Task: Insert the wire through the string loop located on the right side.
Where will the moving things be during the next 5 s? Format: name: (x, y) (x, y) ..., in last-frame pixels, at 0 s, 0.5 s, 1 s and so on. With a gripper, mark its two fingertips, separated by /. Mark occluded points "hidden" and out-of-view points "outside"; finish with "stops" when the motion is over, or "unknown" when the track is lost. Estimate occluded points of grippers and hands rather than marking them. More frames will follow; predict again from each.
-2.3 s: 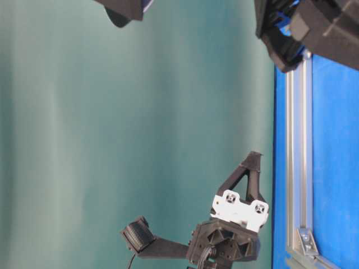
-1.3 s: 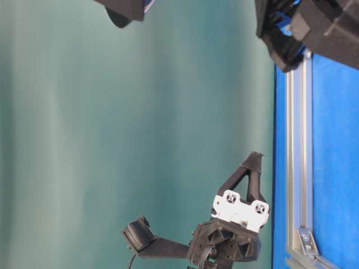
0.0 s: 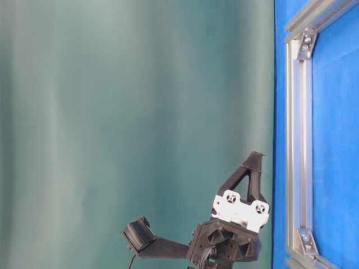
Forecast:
left gripper: (259, 152)/(257, 152) (259, 152)/(257, 152) (259, 152)/(258, 152) (260, 152)/(258, 151) (260, 152)/(258, 151) (260, 152)/(258, 151) (260, 152)/(258, 151) (260, 152)/(259, 151) (261, 152)/(259, 151) (278, 149)/(276, 149) (319, 152)/(317, 151)

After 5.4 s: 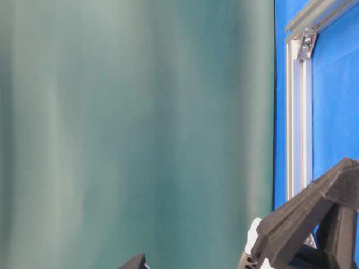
left gripper: (353, 161)/(350, 159) (334, 79)/(330, 78) outside outside outside outside outside outside outside outside outside

